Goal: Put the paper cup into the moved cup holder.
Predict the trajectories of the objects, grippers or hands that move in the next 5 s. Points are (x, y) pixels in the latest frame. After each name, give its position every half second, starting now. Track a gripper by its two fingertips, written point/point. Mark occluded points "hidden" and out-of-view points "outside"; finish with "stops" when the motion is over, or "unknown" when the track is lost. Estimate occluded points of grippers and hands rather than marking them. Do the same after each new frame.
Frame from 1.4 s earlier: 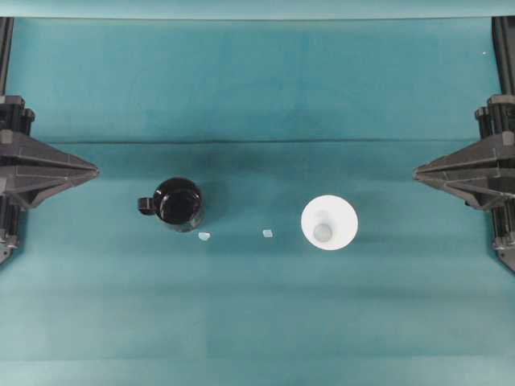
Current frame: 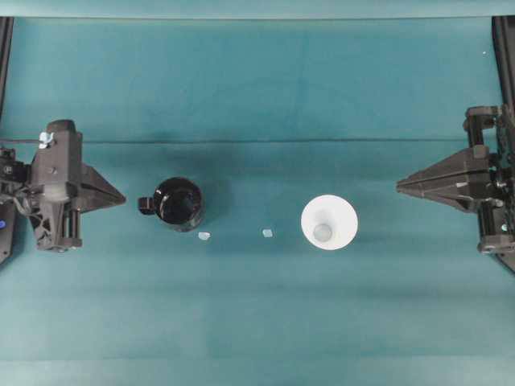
black cup holder with handle: (176, 205) (176, 205) (176, 205) (176, 205) (177, 204) (188, 200) (229, 209) (258, 216) (264, 220) stops
robot's left gripper: (125, 197)/(125, 199) (122, 173)/(123, 222) (132, 179)/(134, 225) (153, 179)/(155, 224) (154, 189)/(155, 213) (160, 192)/(161, 203) (209, 183)/(209, 195) (242, 217)/(241, 229) (242, 216)/(241, 227) (242, 214)/(242, 226) (242, 195)/(241, 243)

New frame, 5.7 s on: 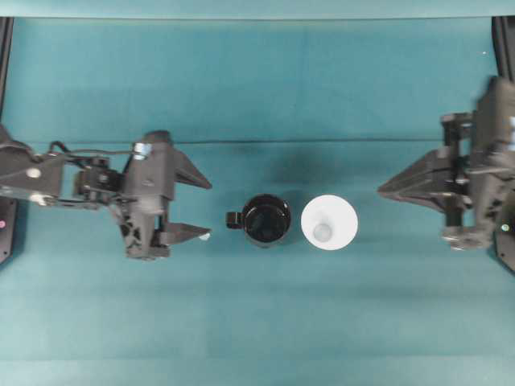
white paper cup: (329, 222) (329, 222) (329, 222) (329, 222) (327, 221) (309, 218) (287, 215) (265, 211) (264, 214) stops
robot's left gripper: (213, 183)/(212, 234) (193, 179)/(191, 232) (185, 178)/(183, 231) stops
robot's right gripper: (383, 190)/(383, 189) (338, 207)/(345, 175) (327, 215)/(343, 171) (321, 220)/(337, 179) (327, 205)/(330, 196) (334, 190)/(335, 189) (288, 165)/(289, 164) (266, 186)/(266, 185) (271, 198)/(272, 197) (269, 200)/(269, 199) (262, 212)/(274, 188)

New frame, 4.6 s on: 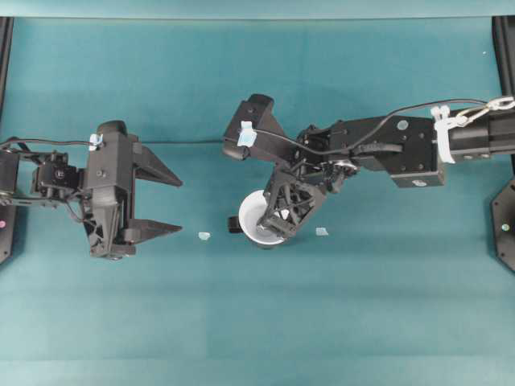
robot's right gripper: (269, 200)/(269, 199) (260, 215)/(275, 183) (256, 215)/(275, 175) (268, 208)/(284, 164) (307, 206)/(321, 161) (334, 208)/(345, 162) (339, 211)/(348, 164) (352, 211)/(360, 164) stops

